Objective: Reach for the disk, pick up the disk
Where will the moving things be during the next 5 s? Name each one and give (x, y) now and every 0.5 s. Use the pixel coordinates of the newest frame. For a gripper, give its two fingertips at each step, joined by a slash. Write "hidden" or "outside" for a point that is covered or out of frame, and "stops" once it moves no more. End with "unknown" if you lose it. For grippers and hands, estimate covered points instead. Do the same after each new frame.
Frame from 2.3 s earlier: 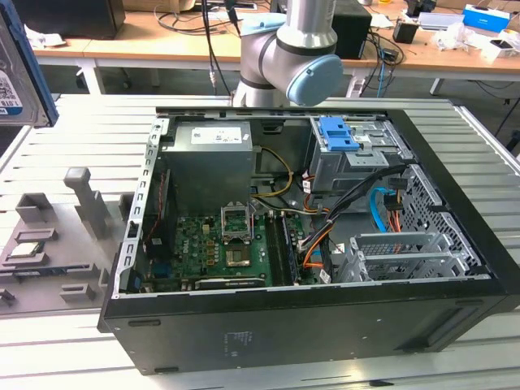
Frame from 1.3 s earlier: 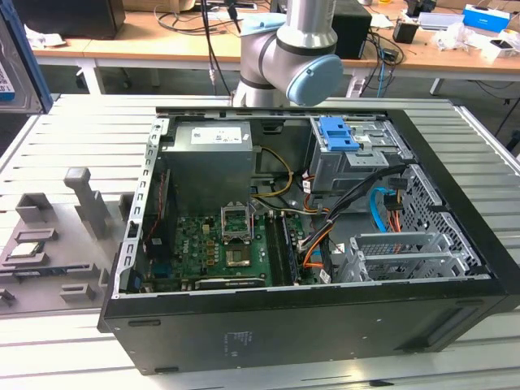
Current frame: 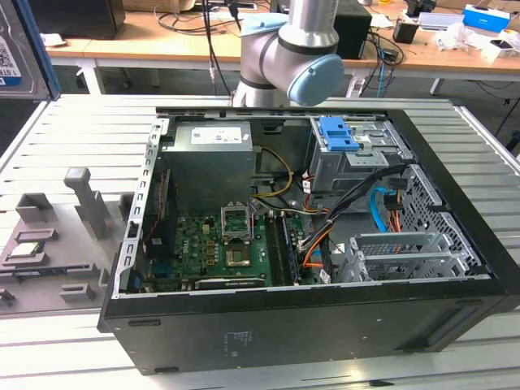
hard disk in blue caddy: (0, 32) (5, 32) (15, 32) (29, 33) (41, 33) (52, 33) (62, 34) (72, 34) (81, 34) (94, 34) (109, 34)
black Robotiq gripper: outside outside outside outside (8, 7)/(18, 2) (15, 8)/(24, 3) (25, 8)/(34, 3) (36, 8)/(45, 3) (47, 9)/(55, 3) (61, 9)/(69, 4) (77, 10)/(84, 4)

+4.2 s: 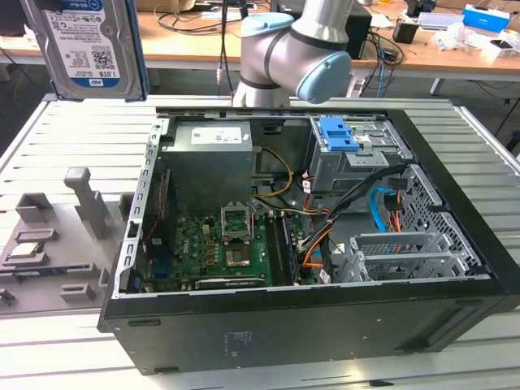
hard disk in blue caddy: (85, 34) (100, 34) (115, 34) (130, 35) (145, 35) (160, 35) (176, 36) (191, 36) (207, 36) (216, 38) (217, 42)
black Robotiq gripper: (51, 9)/(59, 3) (68, 9)/(75, 4) (84, 10)/(91, 4) (100, 11)/(106, 5) (117, 11)/(122, 5) (133, 12)/(138, 6) (150, 12)/(154, 7) (167, 13)/(170, 7) (183, 13)/(186, 8) (194, 16)/(196, 10) (195, 21)/(198, 14)

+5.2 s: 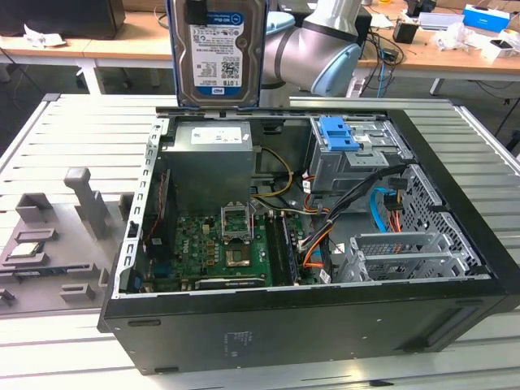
hard disk in blue caddy: (218, 44) (220, 49) (222, 55) (224, 60) (226, 66) (237, 67) (251, 67) (264, 68) (278, 68) (284, 69) (284, 71)
black Robotiq gripper: (196, 23)/(198, 16) (199, 29)/(201, 22) (201, 36)/(203, 29) (204, 42)/(206, 35) (207, 48)/(208, 41) (219, 50)/(220, 43) (233, 51)/(234, 43) (247, 52)/(248, 44) (262, 52)/(262, 44) (268, 54)/(268, 46) (269, 56)/(268, 47)

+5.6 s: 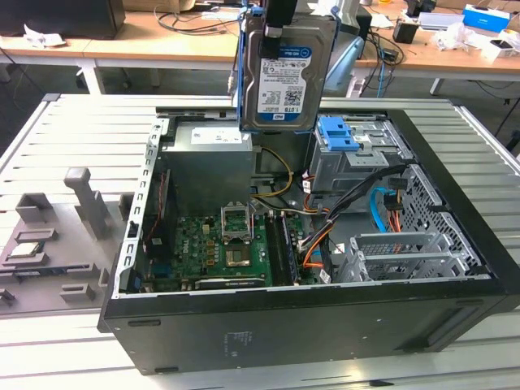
hard disk in blue caddy: (285, 73) (286, 76) (286, 78) (288, 80) (288, 83) (289, 86) (290, 88) (291, 91) (292, 93) (293, 95) (294, 99)
black Robotiq gripper: (270, 58)/(269, 50) (270, 60)/(269, 52) (271, 62)/(270, 54) (271, 65)/(271, 56) (272, 68)/(271, 59) (272, 70)/(272, 61) (273, 73)/(272, 64) (273, 75)/(272, 66) (274, 78)/(273, 69) (275, 80)/(274, 71) (276, 85)/(275, 76)

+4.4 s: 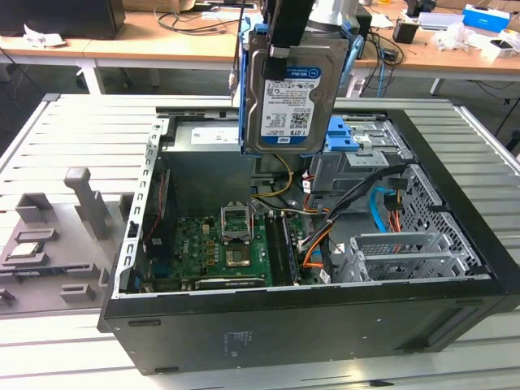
hard disk in blue caddy: (292, 94) (294, 98) (295, 102) (296, 106) (297, 111) (299, 116) (301, 123) (302, 128) (304, 134) (306, 140) (308, 147)
black Robotiq gripper: (275, 80)/(274, 71) (276, 84)/(275, 75) (277, 88)/(276, 79) (278, 93)/(277, 83) (279, 97)/(278, 87) (280, 103)/(278, 92) (281, 110)/(279, 98) (283, 115)/(281, 103) (284, 121)/(283, 109) (286, 129)/(284, 117) (288, 137)/(286, 124)

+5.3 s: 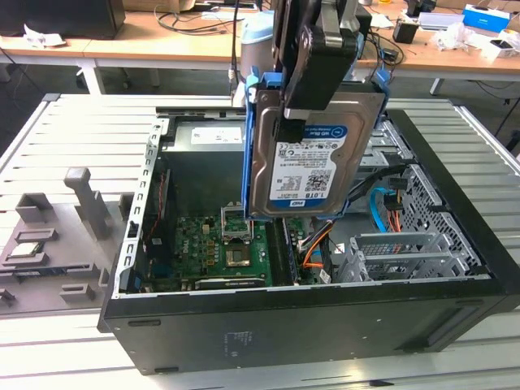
hard disk in blue caddy: (310, 151) (312, 159) (314, 166) (317, 174) (319, 181) (330, 187) (343, 192) (356, 196) (367, 197) (378, 197) (388, 197)
black Robotiq gripper: (289, 141)/(287, 128) (291, 150)/(289, 136) (294, 158)/(291, 144) (296, 167)/(293, 152) (298, 175)/(295, 160) (310, 182)/(306, 166) (324, 188)/(319, 171) (338, 194)/(333, 177) (351, 195)/(344, 178) (362, 195)/(355, 178) (372, 196)/(365, 179)

